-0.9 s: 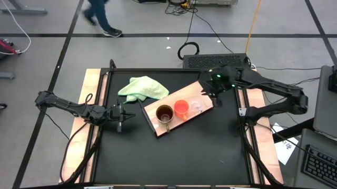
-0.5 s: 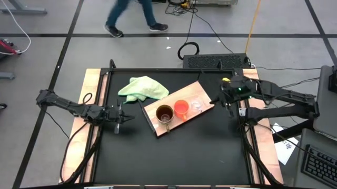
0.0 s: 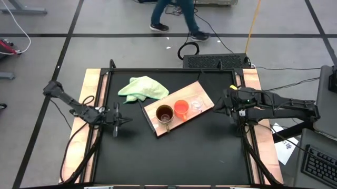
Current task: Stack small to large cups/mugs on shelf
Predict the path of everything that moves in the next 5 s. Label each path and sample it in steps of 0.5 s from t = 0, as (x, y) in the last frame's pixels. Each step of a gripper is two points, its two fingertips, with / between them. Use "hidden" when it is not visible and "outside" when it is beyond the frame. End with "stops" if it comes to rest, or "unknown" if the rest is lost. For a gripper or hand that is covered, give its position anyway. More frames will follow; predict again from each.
left gripper: (132, 119)/(132, 120) (131, 115)/(131, 116) (133, 110)/(133, 111) (133, 110)/(133, 111) (133, 111)/(133, 112) (132, 112)/(132, 113) stops
right gripper: (213, 111)/(213, 110) (216, 111)/(216, 110) (216, 112)/(216, 111) (215, 113)/(215, 112) (214, 119)/(214, 118) (215, 123)/(215, 122) (216, 126)/(216, 125) stops

